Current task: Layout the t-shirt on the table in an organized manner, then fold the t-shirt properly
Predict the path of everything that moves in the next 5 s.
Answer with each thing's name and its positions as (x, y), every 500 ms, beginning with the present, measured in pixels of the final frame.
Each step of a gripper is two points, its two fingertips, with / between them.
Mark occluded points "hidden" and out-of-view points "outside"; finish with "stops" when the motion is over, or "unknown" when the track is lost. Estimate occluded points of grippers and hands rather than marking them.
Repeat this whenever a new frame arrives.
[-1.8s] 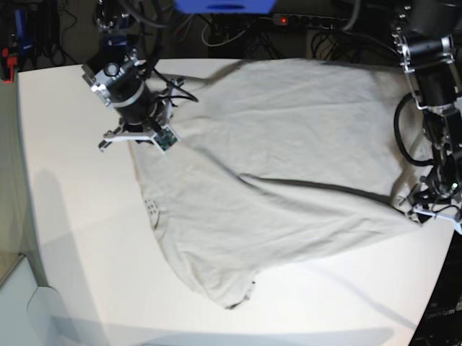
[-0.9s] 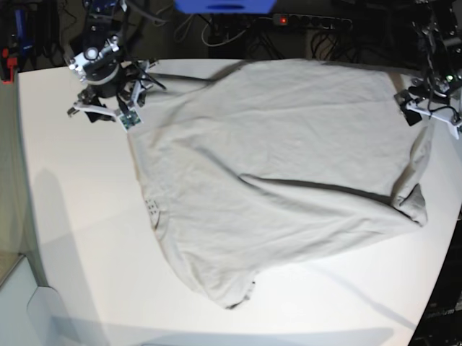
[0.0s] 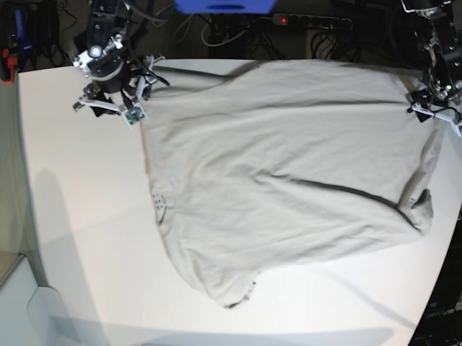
light grey t-shirt: (280, 168) (284, 168) (288, 168) (288, 168) (288, 168) (288, 168) (288, 168) (288, 168) (288, 168) (286, 168) (270, 168)
robot's left gripper: (442, 95)/(421, 107) (439, 99)/(428, 105) (415, 109)/(402, 115) (451, 108)/(439, 115) (451, 102)/(428, 112) (442, 98)/(420, 108) (429, 105)/(426, 106) (415, 111)/(414, 112) (410, 114)/(409, 114) (397, 119)/(396, 120) (376, 134)/(376, 135)
robot's right gripper: (145, 99)/(122, 112) (159, 95)/(136, 108) (162, 105)/(139, 119) (165, 107)/(143, 122) (166, 108)/(143, 123) (166, 108)/(143, 123) (180, 106)/(157, 122) (176, 106)/(155, 122) (171, 107)/(150, 121) (172, 112)/(166, 117) (122, 130)/(121, 131)

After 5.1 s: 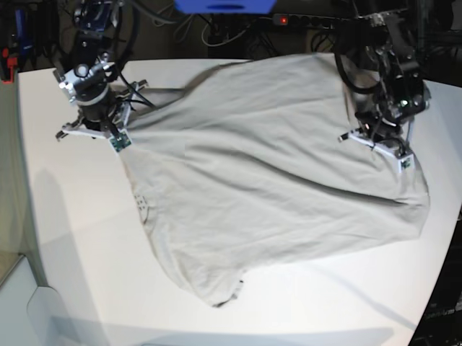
light grey t-shirt: (265, 170) (247, 180) (245, 182) (245, 182) (245, 182) (235, 192) (204, 226) (209, 232) (211, 240) (210, 253) (214, 236)
robot's left gripper: (366, 142)/(365, 143) (356, 188)/(355, 189) (350, 204)/(349, 204) (350, 204)/(349, 204) (350, 203)/(349, 203) (348, 207)/(347, 208) (318, 263)/(318, 264) (321, 274)/(321, 274) (349, 268)/(348, 269) (352, 290)/(351, 290) (383, 254)/(382, 254)
robot's right gripper: (117, 137)/(116, 137) (93, 154)/(92, 155) (85, 154)/(83, 155) (128, 131)/(100, 145) (129, 117)/(104, 132) (88, 158)/(87, 159) (32, 239)/(31, 239) outside (28, 316)/(26, 317) outside outside

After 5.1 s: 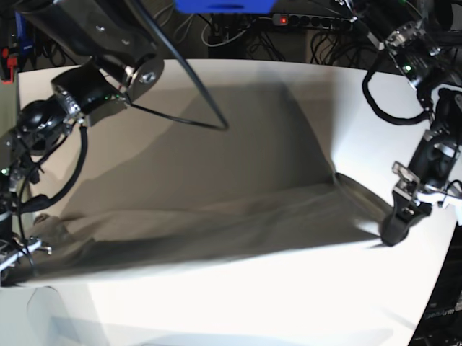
light grey t-shirt: (215, 231) (218, 237) (229, 241) (232, 247) (235, 250) (235, 252) (235, 252) (236, 251) (236, 249) (233, 239) (236, 235)
robot's left gripper: (389, 243)/(388, 243) (375, 284)/(375, 285) (369, 305)/(368, 306) (377, 317)/(376, 317) (384, 299)/(354, 325) (389, 242)/(358, 264) (383, 206)/(349, 225) (380, 206)/(346, 222) (346, 204)/(343, 205) (371, 219)/(368, 221) (380, 217)/(379, 218)
robot's right gripper: outside (56, 327)/(54, 327) (90, 343)/(88, 343) outside outside (139, 285)/(107, 294) (134, 241)/(102, 251) (131, 219)/(98, 229) (143, 184)/(112, 193) (145, 186)/(113, 196) (149, 190)/(117, 199)

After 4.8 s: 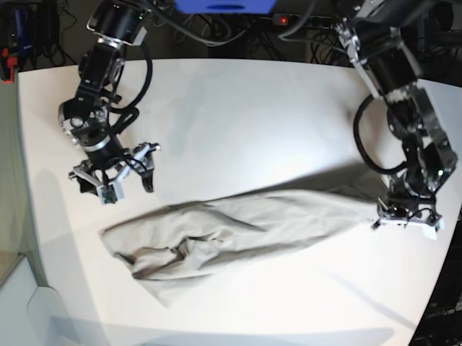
light grey t-shirt: (233, 235) (240, 236) (246, 236) (255, 236) (262, 237) (265, 239) (269, 240) (266, 241) (262, 241) (258, 241) (258, 241)
robot's left gripper: (385, 217)/(384, 219) (388, 223)/(387, 225) (404, 228)/(402, 229) (415, 234)/(414, 236) (417, 231)/(415, 233) (416, 231)/(414, 232) (414, 223)/(413, 225) (413, 220)/(411, 222) (411, 211)/(410, 213) stops
robot's right gripper: (149, 191)/(117, 200) (161, 189)/(132, 201) (170, 190)/(143, 204) (154, 215)/(128, 227) (159, 204)/(133, 216) (158, 208)/(142, 214) (154, 255)/(152, 256) (181, 294)/(177, 295) (209, 273)/(187, 285) (197, 217)/(176, 229) (161, 232)/(138, 239)

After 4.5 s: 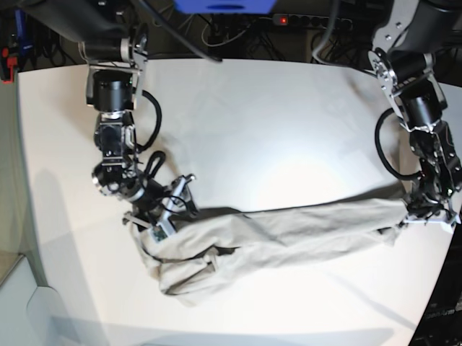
light grey t-shirt: (258, 241) (258, 241) (258, 241) (258, 241) (270, 239) (279, 238) (286, 236) (291, 235) stops
robot's left gripper: (412, 211)/(411, 213) (413, 211)/(412, 213) (413, 211)/(412, 213) (414, 211)/(412, 213) (413, 211)/(412, 213) (416, 202)/(415, 203) (409, 187)/(407, 188) (409, 183)/(407, 185) (405, 184)/(404, 186) stops
robot's right gripper: (196, 215)/(174, 227) (159, 233)/(136, 240) (156, 219)/(133, 225) (164, 226)/(144, 231) (151, 253)/(150, 253) (213, 302)/(211, 302) (267, 260)/(248, 273) (220, 243)/(190, 258) (166, 211)/(133, 222) (188, 212)/(156, 222) (213, 222)/(183, 234)

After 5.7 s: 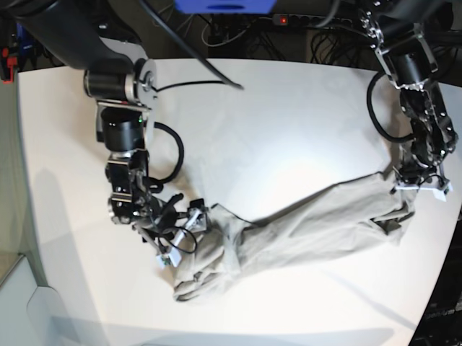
light grey t-shirt: (291, 235) (291, 235) (291, 235) (291, 235) (291, 235) (278, 233) (266, 234) (252, 207) (242, 170) (242, 149) (242, 146)
robot's left gripper: (403, 182)/(401, 184) (402, 182)/(400, 184) (401, 183)/(399, 185) (400, 183)/(399, 185) (400, 183)/(399, 185) (401, 199)/(400, 201) (406, 218)/(405, 220) (410, 172)/(408, 173) (401, 138)/(399, 139) (401, 117)/(399, 118) (411, 103)/(387, 109)
robot's right gripper: (207, 229)/(178, 234) (217, 229)/(189, 231) (212, 224)/(193, 225) (217, 215)/(198, 220) (213, 214)/(212, 215) (168, 237)/(167, 238) (124, 262)/(122, 263) (129, 177)/(128, 178) (142, 98)/(141, 99) (142, 78)/(141, 79) (142, 71)/(124, 80)

